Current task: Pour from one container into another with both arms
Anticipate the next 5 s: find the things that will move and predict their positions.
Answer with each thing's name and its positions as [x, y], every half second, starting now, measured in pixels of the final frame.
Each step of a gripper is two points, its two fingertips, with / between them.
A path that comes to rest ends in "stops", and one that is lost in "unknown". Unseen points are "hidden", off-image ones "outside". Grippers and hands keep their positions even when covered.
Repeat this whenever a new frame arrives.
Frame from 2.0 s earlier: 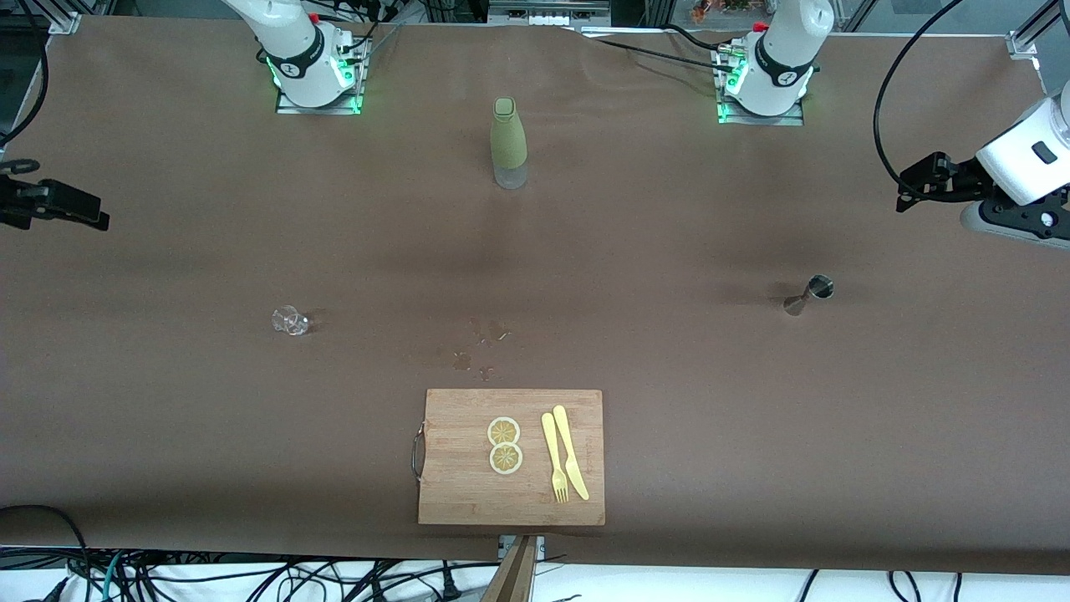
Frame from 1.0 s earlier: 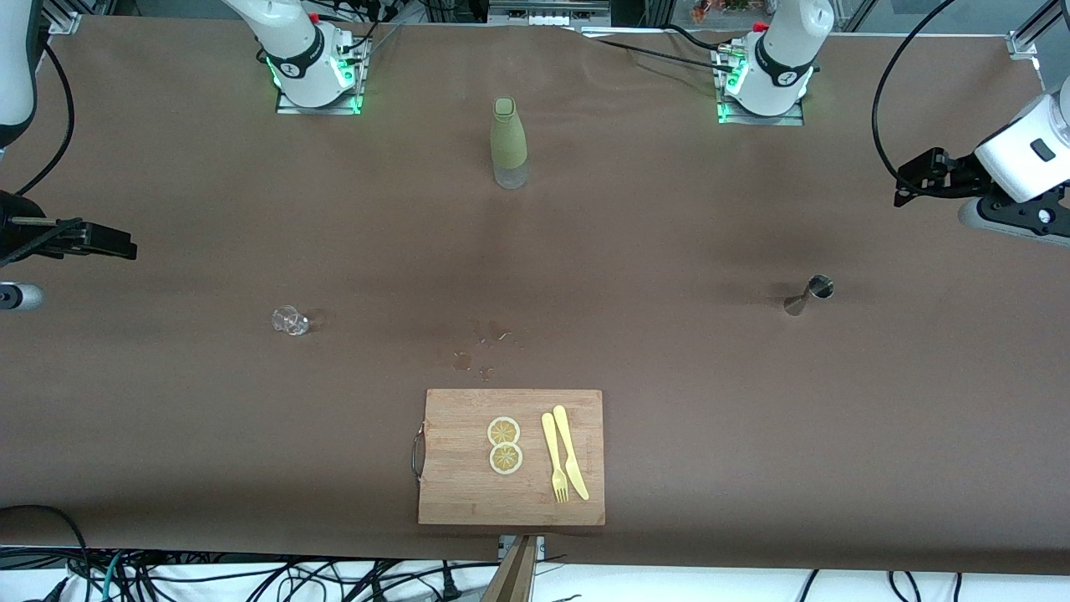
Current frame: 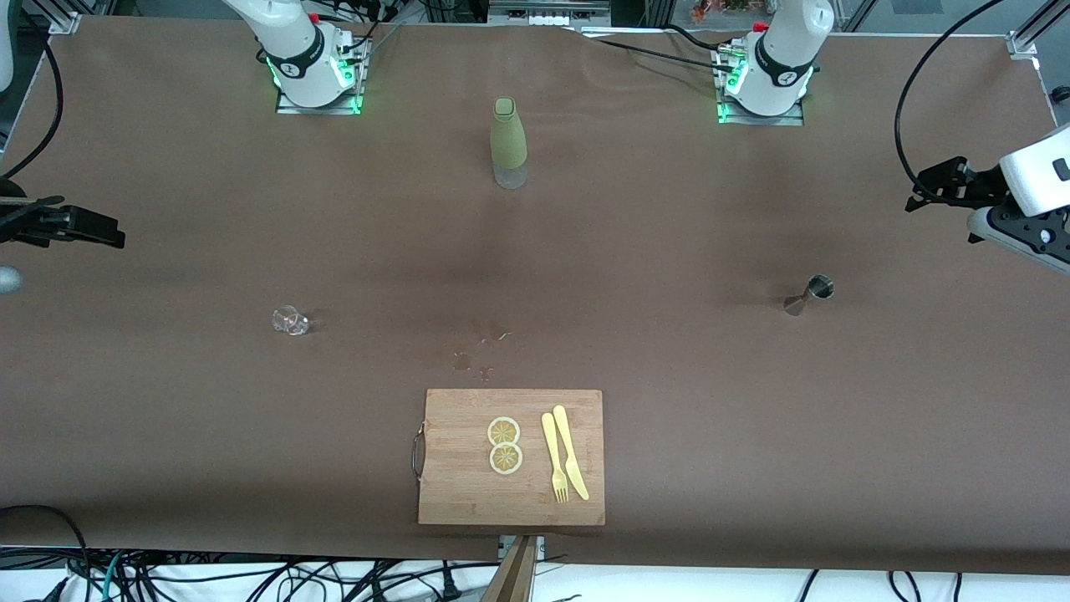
robot's left gripper: [911, 206]/[969, 234] [932, 216]/[973, 258] [928, 236]/[952, 284] [913, 257]/[925, 306] [871, 277]/[874, 324] [852, 288]/[854, 333] [817, 283]/[815, 325] [806, 280]/[805, 321] [802, 289]/[802, 320] [801, 292]/[801, 314] [799, 294]/[799, 308]
robot's right gripper: [49, 240]/[118, 241] [52, 237]/[120, 238] [84, 253]/[148, 254] [114, 279]/[173, 273] [142, 330]/[187, 301] [188, 361]/[211, 322] [233, 367]/[242, 323] [247, 357]/[252, 314] [275, 349]/[274, 304] [283, 342]/[281, 298] [293, 342]/[291, 300]

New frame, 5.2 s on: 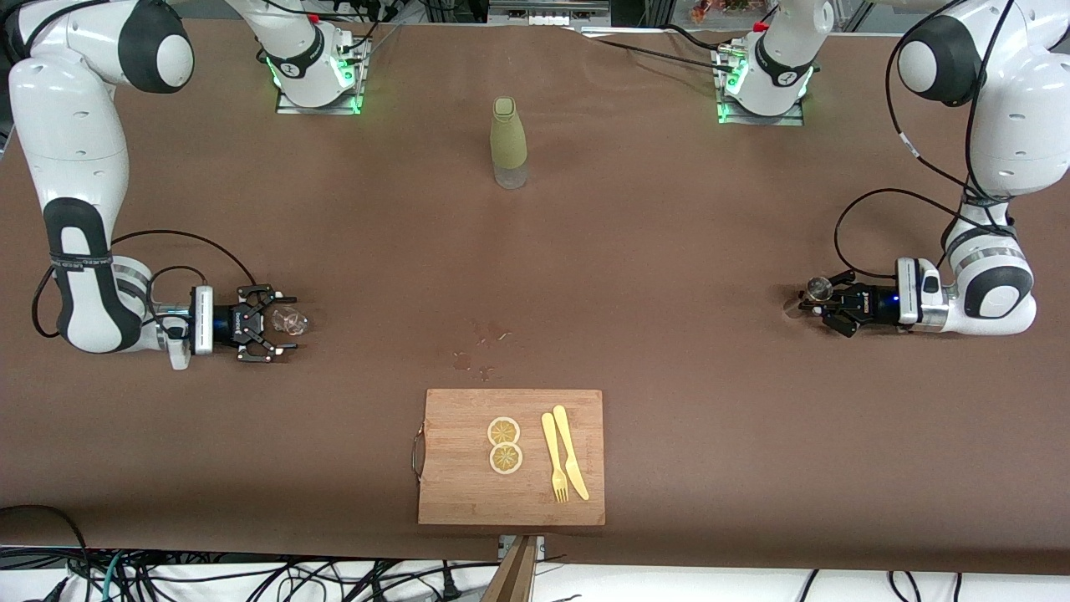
small clear glass: [291, 321] [291, 321] [291, 321] [291, 321] [303, 321] [339, 319] [375, 317] [407, 317] [428, 311] [444, 300] [436, 310]
metal jigger: [809, 296] [808, 298] [779, 308] [688, 319] [590, 330] [519, 330] [477, 333] [466, 331] stops
robot's left gripper: [799, 297]/[799, 306] [799, 298]/[800, 307] [781, 306]/[780, 316] [679, 318]/[677, 328] [586, 330]/[584, 341] [512, 330]/[511, 341] [485, 333]/[485, 343] [471, 329]/[471, 339] stops
robot's right gripper: [298, 343]/[297, 301] [307, 343]/[306, 300] [313, 339]/[313, 303] [319, 330]/[319, 310] [332, 329]/[332, 312] [369, 321]/[369, 313] [403, 314]/[401, 307] [437, 319]/[436, 311] [454, 300]/[452, 293] [471, 286]/[469, 279] [463, 295]/[460, 288]

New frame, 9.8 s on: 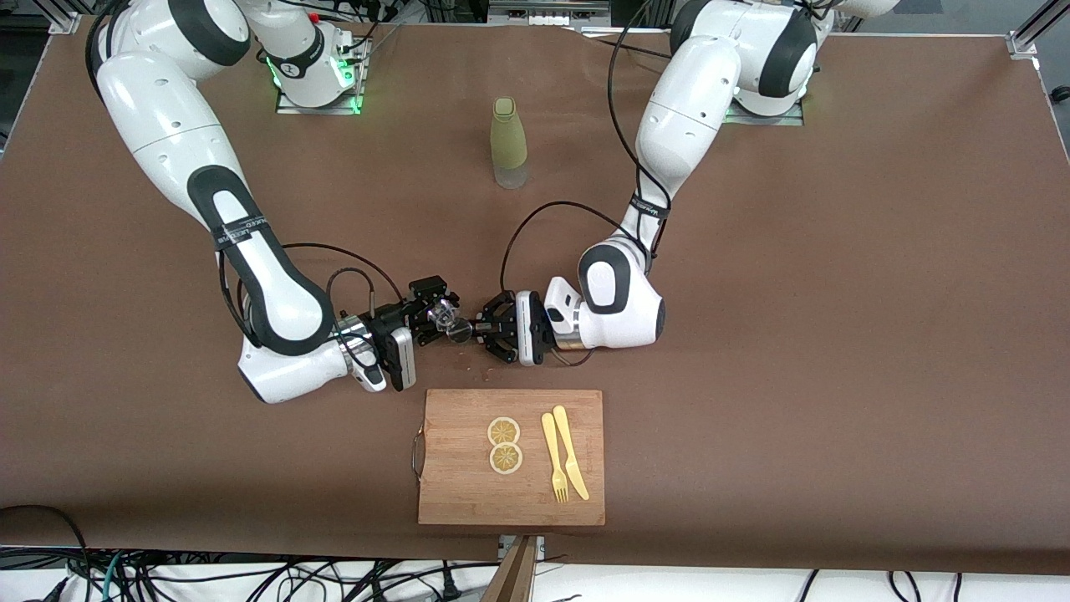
small clear glass: [445, 314] [445, 314] [446, 314] [448, 314] [432, 322] [413, 331] [379, 345] [327, 364] [319, 359] [311, 354] [303, 350]
metal jigger: [460, 331] [460, 331] [460, 331] [460, 331] [465, 328] [471, 324] [504, 319] [577, 312] [646, 301] [715, 290] [782, 279]
robot's left gripper: [465, 323]/[466, 333] [465, 323]/[466, 333] [465, 323]/[466, 333] [466, 322]/[466, 332] [466, 322]/[467, 332] [470, 323]/[470, 333] [497, 315]/[495, 325] [574, 310]/[570, 319] [688, 304]/[683, 313] [757, 282]/[752, 290] [776, 277]/[772, 285]
robot's right gripper: [462, 298]/[463, 292] [462, 297]/[462, 291] [462, 297]/[462, 291] [462, 296]/[463, 290] [462, 297]/[462, 290] [454, 307]/[453, 300] [404, 336]/[403, 328] [359, 363]/[358, 354] [342, 361]/[341, 353] [338, 358]/[338, 350] [333, 353]/[332, 345]

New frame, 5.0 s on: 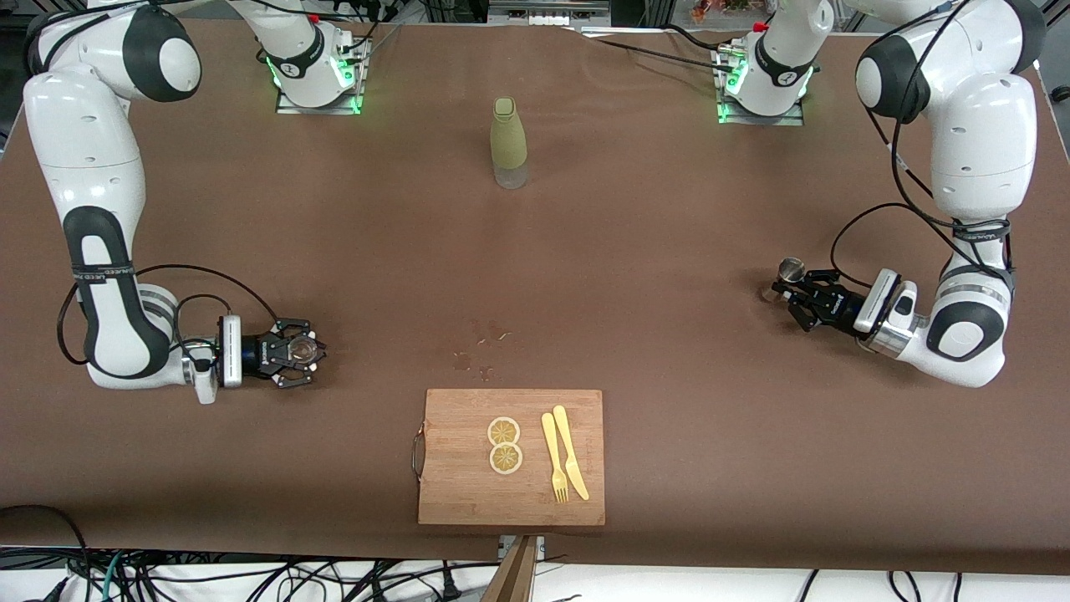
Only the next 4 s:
robot's left gripper: [776, 277]/[772, 285] [774, 276]/[770, 284] [772, 276]/[768, 284] [782, 270]/[771, 293] [820, 279]/[807, 316] [895, 288]/[887, 331] [970, 267]/[972, 323] [985, 237]/[1021, 296] [933, 210]/[997, 245]
robot's right gripper: [333, 353]/[332, 346] [333, 355]/[332, 342] [314, 371]/[313, 328] [267, 364]/[266, 320] [208, 368]/[210, 322] [172, 344]/[188, 303] [170, 283]/[211, 262] [179, 238]/[235, 239] [106, 238]/[170, 234]

